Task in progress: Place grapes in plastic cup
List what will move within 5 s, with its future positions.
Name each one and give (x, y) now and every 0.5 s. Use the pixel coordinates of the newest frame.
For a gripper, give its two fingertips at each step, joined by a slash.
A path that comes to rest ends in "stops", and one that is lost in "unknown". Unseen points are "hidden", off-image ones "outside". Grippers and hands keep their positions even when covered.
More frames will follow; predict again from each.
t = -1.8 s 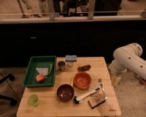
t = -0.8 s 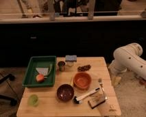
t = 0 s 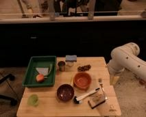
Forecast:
robot's right gripper: (111, 84)/(106, 68) (112, 85)/(106, 68) (109, 84)/(102, 68) (106, 82)/(99, 67) (105, 81)/(97, 66) (102, 80)/(94, 66) (100, 79)/(93, 65) (99, 78)/(92, 64) (98, 76)/(91, 63) (96, 76)/(89, 63) (96, 74)/(89, 62)

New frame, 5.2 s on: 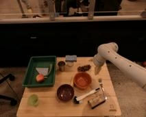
robot's right gripper: (95, 74)/(89, 61) (94, 73)/(87, 61) (93, 74)/(87, 62) (93, 73)/(86, 62) (92, 74)/(86, 62) (93, 74)/(87, 63) (93, 75)/(87, 63) (93, 75)/(87, 64) (93, 75)/(87, 64) (92, 74)/(85, 63) (90, 74)/(83, 64)

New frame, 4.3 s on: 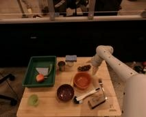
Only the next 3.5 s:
robot's right gripper: (92, 74)/(86, 63) (91, 74)/(84, 64) (90, 74)/(82, 64) (91, 75)/(83, 66) (91, 75)/(84, 66) (90, 75)/(84, 67) (87, 72)/(86, 70) (87, 72)/(86, 71)

